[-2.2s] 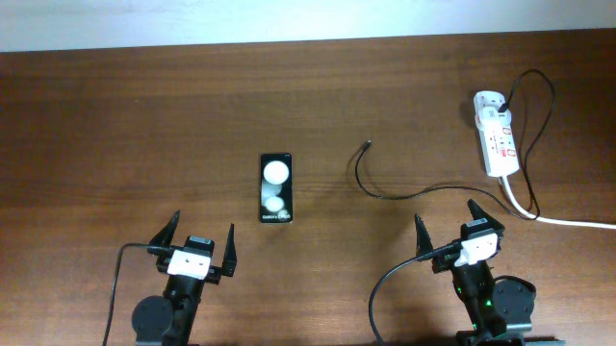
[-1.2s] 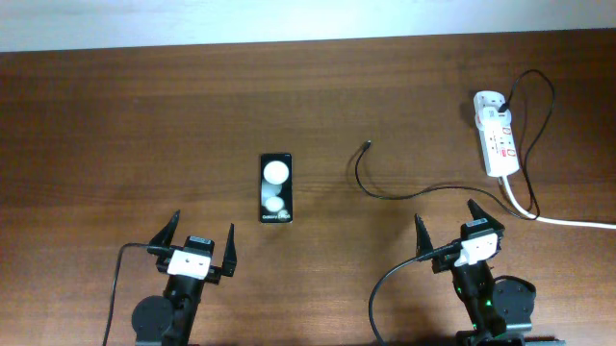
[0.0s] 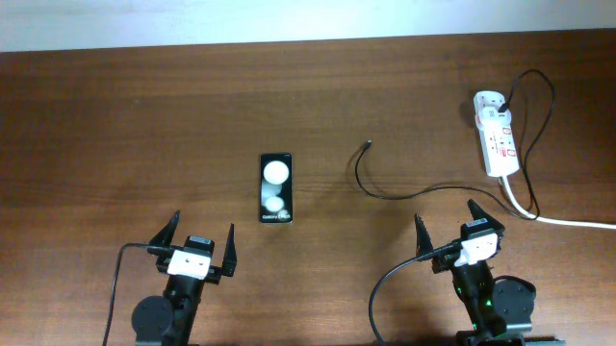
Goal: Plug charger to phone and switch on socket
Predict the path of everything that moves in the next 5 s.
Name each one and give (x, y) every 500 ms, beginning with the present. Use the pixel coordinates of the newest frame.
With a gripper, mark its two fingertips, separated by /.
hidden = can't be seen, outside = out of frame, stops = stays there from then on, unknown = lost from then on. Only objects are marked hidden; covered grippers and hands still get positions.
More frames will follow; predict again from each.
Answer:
robot's left gripper: (179, 214)/(231, 225) (179, 214)/(231, 225) (180, 211)/(232, 224) (191, 173)/(241, 193) (221, 137)/(265, 158) (252, 145)/(292, 166) (243, 135)/(291, 143) (251, 173)/(294, 175) (257, 186)/(295, 185) stops

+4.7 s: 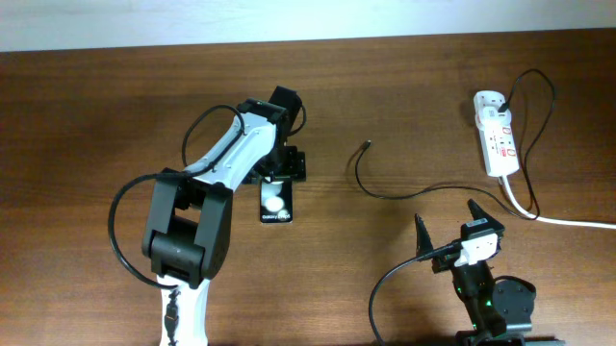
black Galaxy phone: (276, 187) (276, 187) (277, 188) (278, 188) (278, 188) (280, 186) (281, 171) (276, 153) (279, 154) (272, 155) (263, 153)
robot's left gripper: (257, 183)/(295, 181) (256, 185)/(296, 183) (259, 188)/(296, 187) (261, 190)/(297, 189) (263, 190)/(295, 189) (265, 189)/(296, 188) (267, 173)/(299, 172) (257, 147)/(291, 145) (265, 152)/(298, 147) (253, 158)/(282, 141) (249, 161)/(276, 139)

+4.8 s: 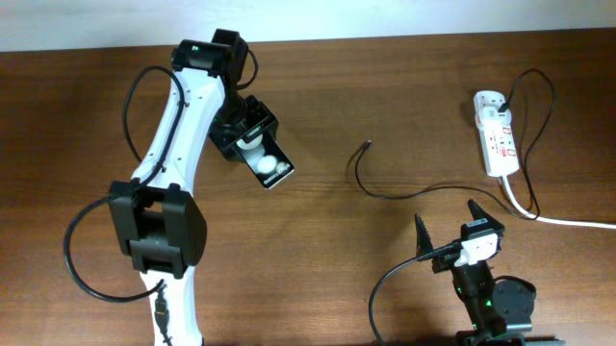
black Galaxy phone: (261, 155) (268, 149) (275, 147) (282, 148) (287, 141) (287, 133) stops
robot's left gripper: (245, 160)/(272, 139) (259, 158)/(282, 131) (265, 160)/(285, 130) (273, 165)/(291, 132) (282, 159)/(297, 124) (278, 149)/(288, 111) stops
robot's right gripper: (418, 215)/(467, 201) (418, 215)/(467, 201) (418, 215)/(467, 201) (418, 215)/(467, 201) (418, 215)/(468, 201) (418, 215)/(467, 201) (418, 215)/(467, 201) (418, 215)/(467, 201) (417, 215)/(467, 201) (418, 214)/(467, 202) (429, 191)/(478, 183)

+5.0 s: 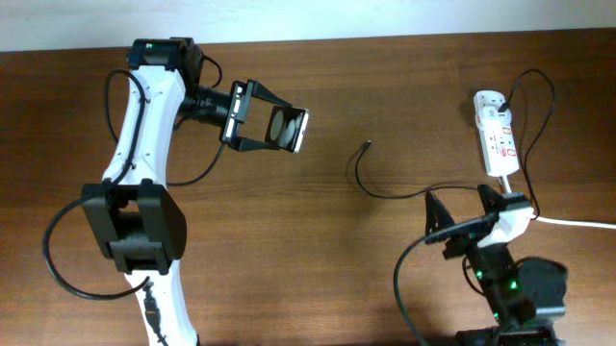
black Galaxy phone: (286, 129) (286, 129) (286, 129) (286, 129) (278, 136) (269, 145) (275, 146) (279, 146) (281, 146) (285, 148) (279, 159)
robot's left gripper: (280, 145)/(290, 107) (280, 145)/(290, 107) (280, 145)/(290, 107) (280, 146)/(290, 108) (272, 152)/(284, 116) (263, 163)/(280, 133) (267, 160)/(283, 130) (267, 160)/(283, 130) (275, 161)/(290, 130) (279, 163)/(294, 132) (286, 141)/(286, 141)
robot's right gripper: (429, 193)/(478, 185) (430, 167)/(471, 168) (449, 164)/(485, 170) (421, 157)/(459, 158) (402, 152)/(435, 157) (399, 152)/(431, 158) (338, 147)/(365, 153) (288, 152)/(316, 163) (284, 142)/(305, 152) (291, 143)/(297, 146) (287, 151)/(287, 152)

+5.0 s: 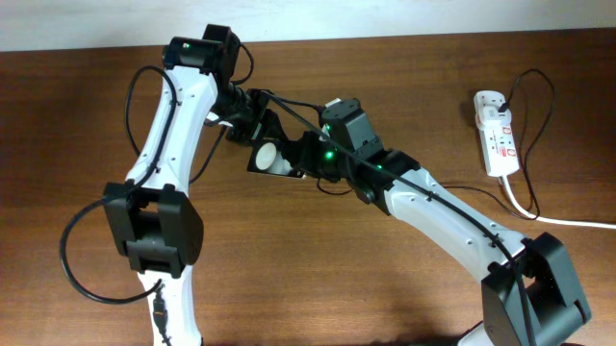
black Galaxy phone: (279, 159) (325, 154) (361, 147) (379, 128) (376, 105) (362, 92) (343, 78) (333, 76) (333, 76) (333, 78) (311, 102)
robot's left gripper: (286, 141)/(286, 141) (260, 165)/(285, 125) (277, 134)/(311, 109) (302, 116)/(328, 94) (312, 112)/(332, 88) (316, 105)/(334, 81) (320, 91)/(334, 65) (334, 76)/(343, 58) (334, 69)/(337, 63) (334, 67)/(335, 64) (309, 97)/(311, 96)
robot's right gripper: (287, 151)/(287, 152) (322, 138)/(322, 138) (392, 142)/(392, 142) (387, 132)/(387, 132) (391, 102)/(392, 102) (374, 91)/(374, 91) (350, 85)/(350, 85) (343, 79)/(343, 79) (343, 78)/(343, 78) (345, 62)/(338, 100) (369, 119)/(390, 151)

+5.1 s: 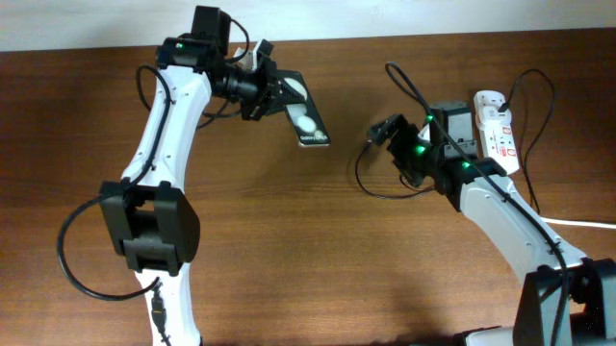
black Galaxy phone: (302, 109) (308, 110) (288, 108) (276, 109) (275, 111) (274, 114) (273, 114) (273, 115) (281, 119) (296, 120) (300, 103)
black charger cable: (480, 190) (480, 190) (480, 190) (480, 190) (480, 190) (480, 190) (480, 190) (480, 189) (484, 184) (495, 189) (487, 187)
robot's left gripper: (303, 102)/(304, 100) (310, 103)/(310, 101) (281, 94)/(281, 92) (275, 104)/(275, 102) (274, 107)/(275, 105) (274, 107)/(275, 106) (274, 107)/(275, 106) (274, 108)/(275, 106) (275, 109)/(276, 108) (303, 116)/(303, 115) (314, 91)/(314, 91)
robot's right gripper: (370, 132)/(395, 160) (370, 165)/(402, 185) (377, 170)/(413, 187) (384, 164)/(406, 174) (362, 151)/(375, 160) (356, 151)/(364, 159) (355, 148)/(362, 154) (350, 157)/(350, 157) (369, 135)/(370, 135) (420, 153)/(420, 153) (391, 160)/(391, 160)

